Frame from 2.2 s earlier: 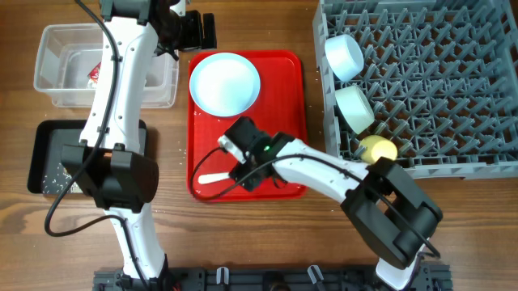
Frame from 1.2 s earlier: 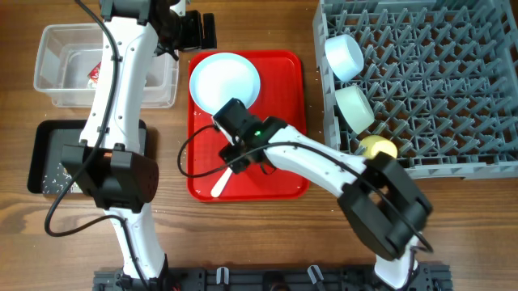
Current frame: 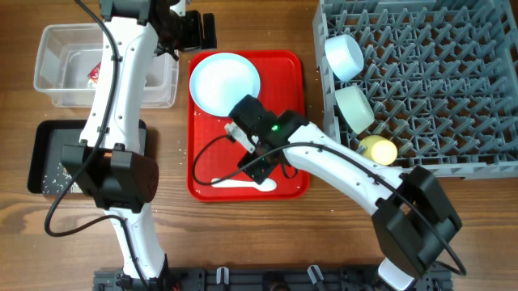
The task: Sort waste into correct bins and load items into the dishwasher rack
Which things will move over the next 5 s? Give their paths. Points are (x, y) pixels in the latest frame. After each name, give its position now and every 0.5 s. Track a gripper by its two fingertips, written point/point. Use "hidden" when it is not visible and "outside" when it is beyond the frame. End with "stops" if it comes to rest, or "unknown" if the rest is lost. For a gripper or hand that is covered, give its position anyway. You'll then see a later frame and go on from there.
white plastic spoon: (244, 184) (244, 184) (243, 180) (242, 171) (244, 164) (244, 160) (248, 158) (254, 161) (261, 164) stops
light blue plate: (225, 84) (225, 84) (228, 80) (232, 71) (231, 65) (231, 65) (232, 66) (233, 67) stops
red tray: (247, 124) (247, 124) (248, 121) (248, 112) (248, 106) (248, 106) (249, 107) (250, 108) stops
robot's right gripper: (251, 174)/(269, 150) (250, 198)/(261, 171) (247, 194)/(255, 174) (254, 188)/(268, 164) (245, 169)/(261, 143) (249, 172)/(265, 148) (260, 160)/(266, 153) (270, 165)/(272, 164) (276, 156)/(277, 156) (265, 169)/(291, 155) (261, 179)/(287, 170)

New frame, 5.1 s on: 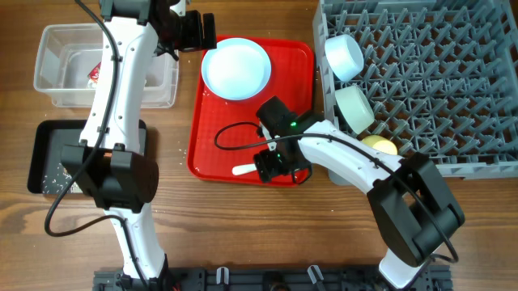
white plastic spoon: (264, 166) (264, 166) (261, 158) (258, 152) (259, 152) (252, 147) (244, 141) (244, 141) (251, 139) (263, 134) (273, 141)
robot's right gripper: (260, 178)/(286, 169) (261, 178)/(286, 169) (253, 153)/(277, 145) (266, 136)/(287, 130) (263, 152)/(294, 143) (260, 148)/(296, 144) (234, 119)/(270, 111) (239, 129)/(272, 117) (247, 129)/(256, 125) (259, 132)/(261, 131) (270, 144)/(272, 143)

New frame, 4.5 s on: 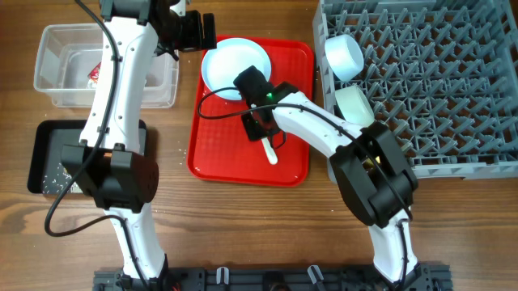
white plastic spoon: (263, 135) (274, 142) (279, 145) (275, 138) (272, 135) (271, 137) (272, 141) (316, 120) (378, 85) (383, 95) hidden
robot's right gripper: (259, 133)/(262, 132) (271, 144)/(273, 143) (261, 133)/(284, 124) (268, 139)/(281, 134) (270, 135)/(271, 135) (267, 139)/(268, 139) (266, 140)/(268, 140) (295, 113)/(296, 113) (384, 76)/(386, 76) (379, 83)/(413, 79) (292, 45)/(325, 38)

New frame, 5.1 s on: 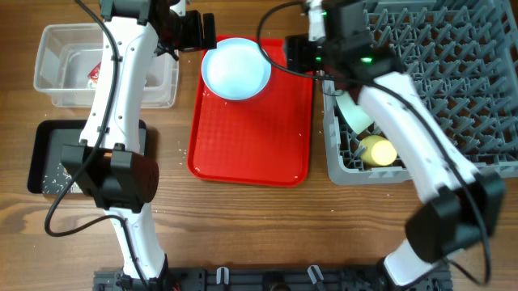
light blue plate: (236, 69) (236, 69) (239, 71) (243, 78) (252, 103) hidden hidden (422, 75) (422, 75) (422, 75) hidden
robot's right gripper: (281, 46)/(312, 41) (255, 81)/(272, 80) (265, 81)/(279, 80) (269, 85)/(278, 84) (293, 103)/(294, 103) (345, 43)/(346, 43) (477, 43)/(478, 43) (463, 42)/(464, 42) (426, 56)/(466, 39) (408, 36)/(466, 19) (312, 43)/(354, 43)

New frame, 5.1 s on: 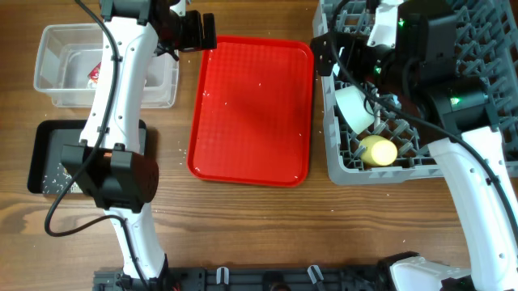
robot's left gripper: (174, 46)/(215, 41) (174, 46)/(215, 41) (174, 46)/(215, 41) (174, 46)/(215, 42) (174, 46)/(215, 41) (174, 46)/(215, 41) (174, 47)/(215, 43) outside outside (95, 103)/(145, 100) (112, 139)/(158, 138)
robot's right gripper: (312, 43)/(353, 48) (312, 43)/(356, 37) (340, 80)/(387, 64) (356, 149)/(398, 139) (353, 155)/(393, 146) stops

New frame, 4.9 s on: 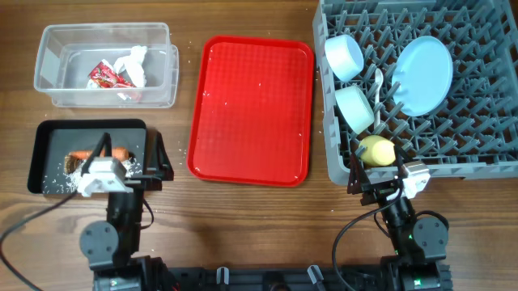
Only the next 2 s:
robot's left gripper: (108, 134)/(155, 133) (116, 148)/(160, 146) (123, 157)/(164, 153) stops

